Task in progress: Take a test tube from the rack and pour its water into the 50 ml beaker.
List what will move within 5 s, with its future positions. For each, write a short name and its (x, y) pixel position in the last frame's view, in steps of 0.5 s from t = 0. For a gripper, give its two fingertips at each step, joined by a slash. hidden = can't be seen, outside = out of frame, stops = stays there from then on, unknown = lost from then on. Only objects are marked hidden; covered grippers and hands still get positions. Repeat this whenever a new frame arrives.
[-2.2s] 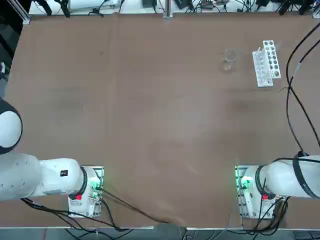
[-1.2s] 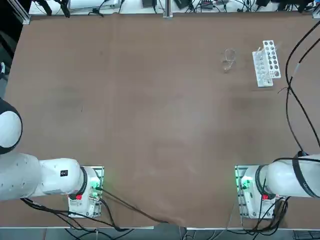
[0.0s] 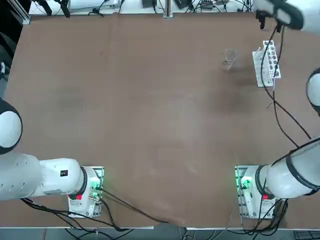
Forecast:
right gripper: (262, 28)/(278, 32) (261, 35)/(277, 40) (265, 38)/(280, 44) (268, 41)/(282, 47) (270, 43)/(282, 49) (270, 43)/(283, 50) (271, 43)/(283, 50) (271, 43)/(283, 50) (273, 45)/(280, 49) stops

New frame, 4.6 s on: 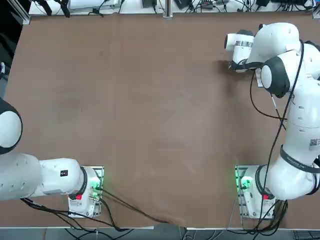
clear glass test tube: hidden hidden hidden hidden hidden hidden hidden (255, 37) (242, 39) (231, 41) (225, 44)
right gripper: (275, 46)/(278, 49) (275, 45)/(278, 48) (275, 45)/(278, 48) (275, 43)/(278, 46) (276, 39)/(279, 42) (276, 35)/(279, 38) (270, 32)/(273, 35) (262, 31)/(265, 34) (247, 33)/(250, 37) (239, 37)/(241, 41) (233, 40)/(234, 44)

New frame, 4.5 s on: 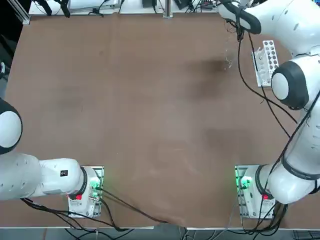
clear glass test tube: (231, 41) (225, 44) (220, 46) (215, 49) (215, 50) (216, 51) (216, 53) (216, 54) (218, 55) stops
right gripper: (239, 37)/(241, 41) (233, 40)/(234, 44) (227, 43)/(228, 48) (223, 47)/(223, 52) (223, 49)/(223, 54) (223, 50)/(223, 56) (222, 52)/(223, 57) (222, 53)/(223, 59) (222, 54)/(224, 60) stops

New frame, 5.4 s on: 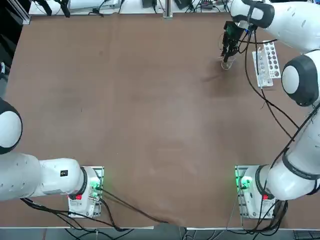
clear glass test tube: (219, 58) (220, 58) (221, 59) (222, 58) (223, 50) (233, 46) (249, 45) (264, 42) (271, 41) (273, 42) hidden
right gripper: (222, 56)/(226, 62) (223, 57)/(226, 63) (224, 58)/(227, 64) (224, 56)/(227, 62) (226, 49)/(229, 55) (239, 43)/(242, 48) (259, 39)/(262, 44) (276, 36)/(279, 40) (279, 37)/(282, 42) (278, 40)/(282, 45) (278, 41)/(281, 45)

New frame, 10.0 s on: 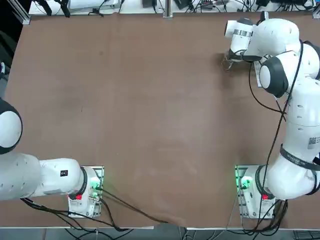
right gripper: (275, 44)/(278, 47) (274, 44)/(278, 48) (274, 45)/(278, 48) (273, 44)/(279, 49) (271, 42)/(281, 49) (268, 38)/(282, 45) (265, 29)/(280, 36) (264, 19)/(281, 24) (266, 10)/(285, 13) (268, 8)/(289, 10) (269, 13)/(289, 14)

